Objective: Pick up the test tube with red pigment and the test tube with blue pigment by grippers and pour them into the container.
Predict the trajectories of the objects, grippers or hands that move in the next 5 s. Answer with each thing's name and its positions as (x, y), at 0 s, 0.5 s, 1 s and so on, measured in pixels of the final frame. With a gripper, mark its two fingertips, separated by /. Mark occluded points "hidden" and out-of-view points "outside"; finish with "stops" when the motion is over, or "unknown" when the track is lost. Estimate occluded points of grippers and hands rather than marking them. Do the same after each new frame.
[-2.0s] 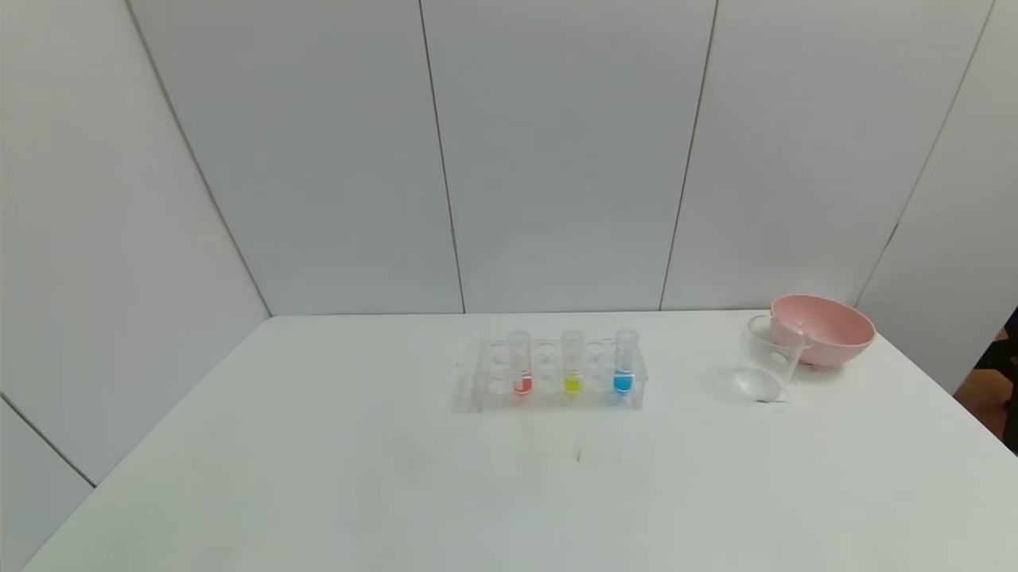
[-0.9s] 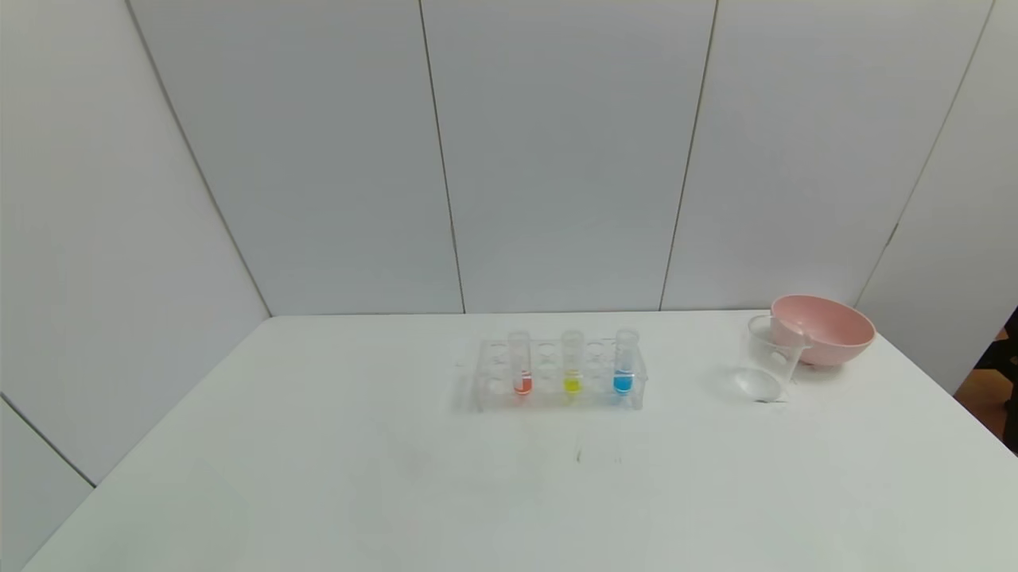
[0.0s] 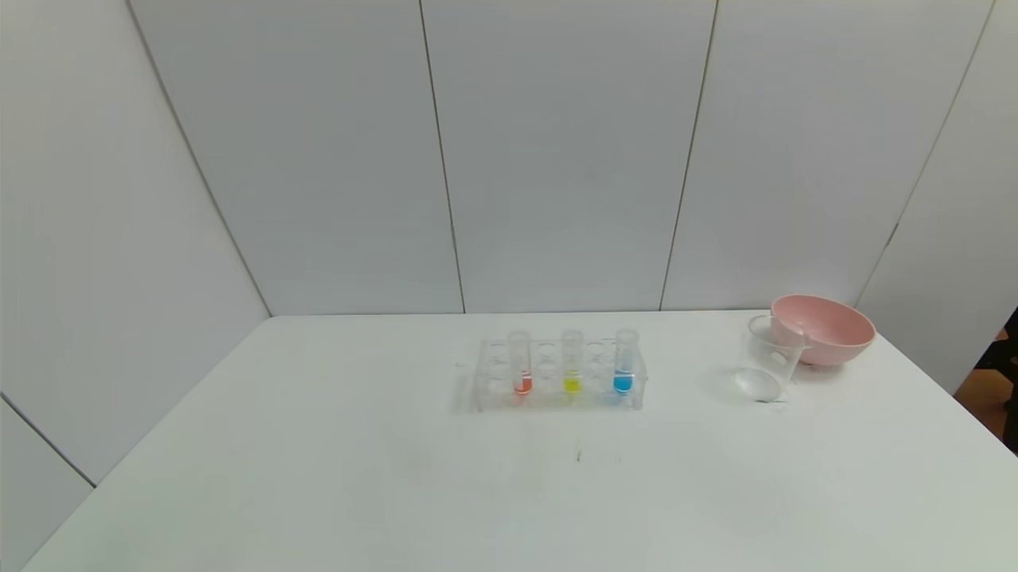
robot's right gripper: outside (991, 483)/outside (846, 409)/(936, 385) (683, 426)/(772, 401) (550, 451)/(642, 419) (485, 426)/(569, 402) (481, 390)/(556, 375) (485, 362)/(556, 354) (484, 347)/(552, 341) stops

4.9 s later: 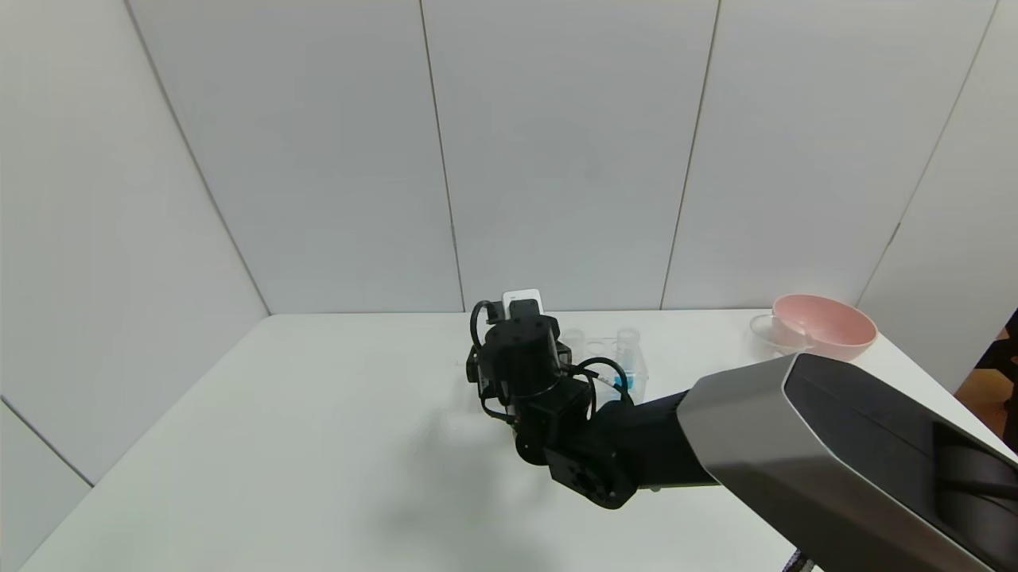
test tube with red pigment: hidden hidden hidden hidden hidden hidden hidden (575, 342) (694, 333) (773, 302) (812, 279)
robot's right gripper: (482, 345)/(548, 338) (482, 349)/(548, 341) (496, 349)/(535, 345) (507, 348)/(525, 346) (506, 326)/(525, 324) (506, 301)/(526, 299) (512, 306)/(533, 304) (565, 325)/(586, 318) (691, 316)/(708, 307) (771, 278)/(786, 268) (806, 261)/(820, 249)

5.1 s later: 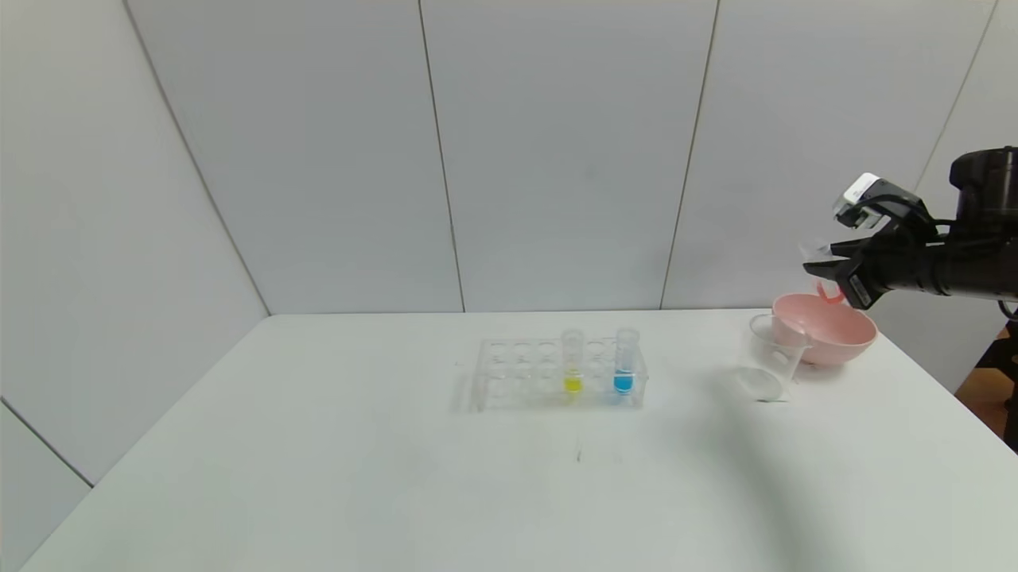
test tube with red pigment: (822, 273) (828, 302) (832, 308) (834, 308) (834, 308) (829, 308) (824, 309) (821, 311) (816, 313) (809, 312) (801, 308)
robot's right gripper: (808, 266)/(821, 254) (812, 307)/(820, 292) (826, 311)/(830, 294) (836, 304)/(837, 286) (841, 313)/(838, 295) (838, 307)/(833, 289) (824, 313)/(819, 296) (834, 314)/(827, 297) (836, 315)/(828, 298) (842, 311)/(831, 295) (822, 305)/(812, 289)

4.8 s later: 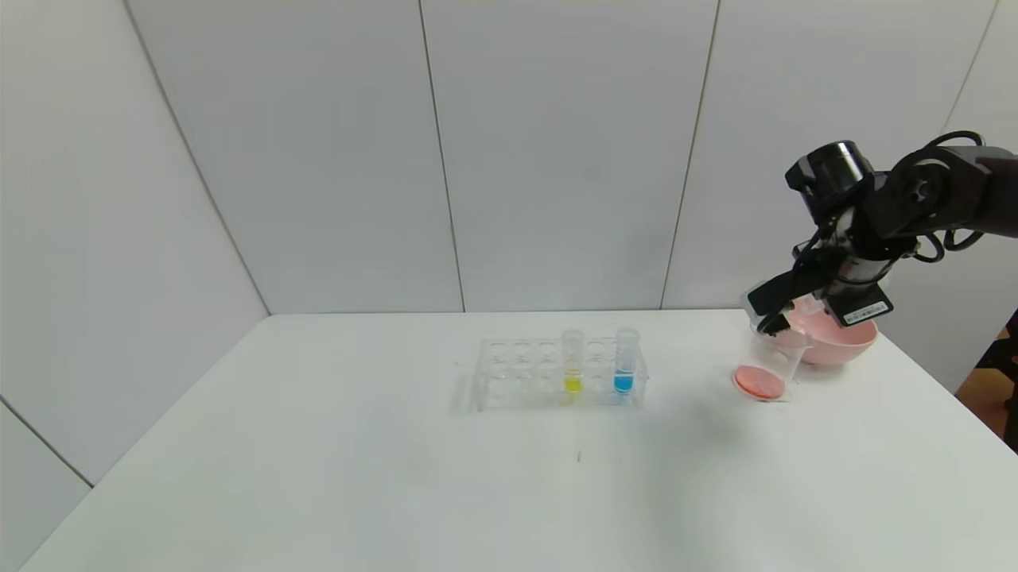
test tube with red pigment: (803, 310) (798, 305) (808, 281) (794, 261) (804, 207) (859, 204) (882, 239) (862, 262) (845, 281) (841, 288) (805, 319)
robot's right gripper: (828, 306)/(818, 290) (818, 304)/(807, 287) (822, 286)/(816, 268) (780, 271)/(786, 256) (786, 185)/(800, 181) (869, 186)/(887, 186) (886, 227)/(904, 229) (856, 243)/(872, 245) (845, 261)/(861, 263) (844, 265)/(861, 268) (830, 263)/(872, 268)

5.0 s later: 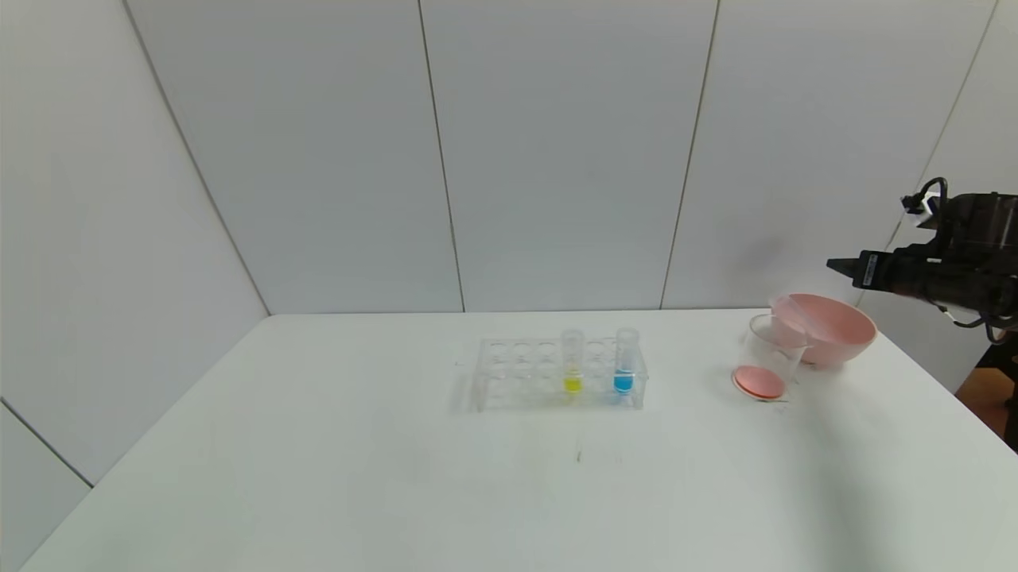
robot's right gripper: (830, 263)/(872, 268) (821, 267)/(874, 274) (814, 284)/(877, 291) (763, 342)/(842, 344) (694, 374)/(776, 372) (632, 371)/(707, 368) (605, 368)/(673, 365) (597, 356)/(663, 352) (599, 352)/(663, 348) (599, 353)/(661, 348) (622, 352)/(638, 350)

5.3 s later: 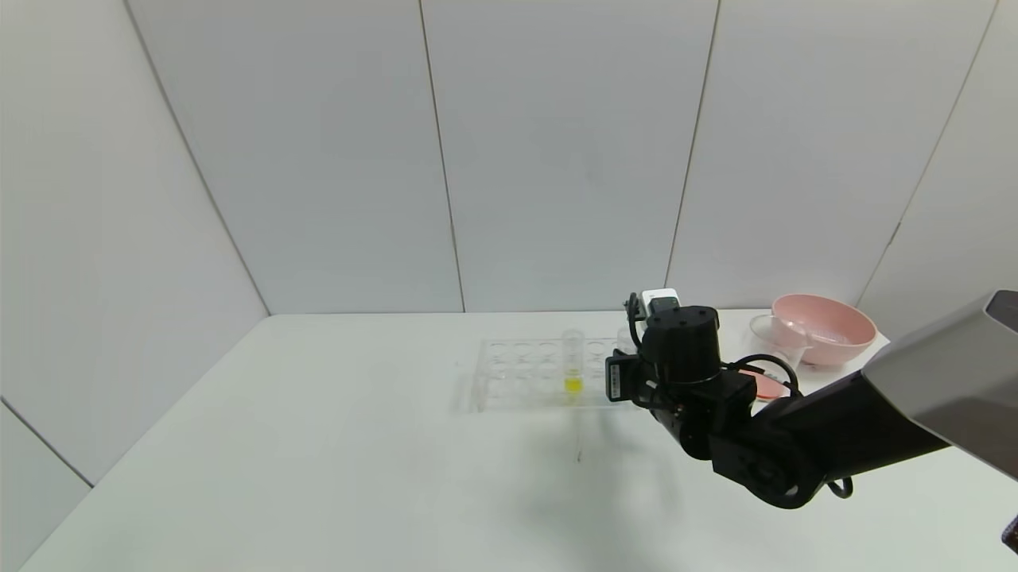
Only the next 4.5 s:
test tube with blue pigment: (625, 364) (628, 355) (633, 346) (638, 337) (663, 340) (699, 345) (824, 337) (888, 309) (875, 300) (879, 296)
robot's right gripper: (622, 352)/(638, 350) (623, 344)/(639, 343) (630, 320)/(647, 318) (631, 314)/(649, 312) (639, 311)/(657, 308) (695, 337)/(713, 332) (835, 332)/(849, 322) (889, 299)/(901, 287) (871, 298)/(878, 284) (869, 292)/(874, 278)

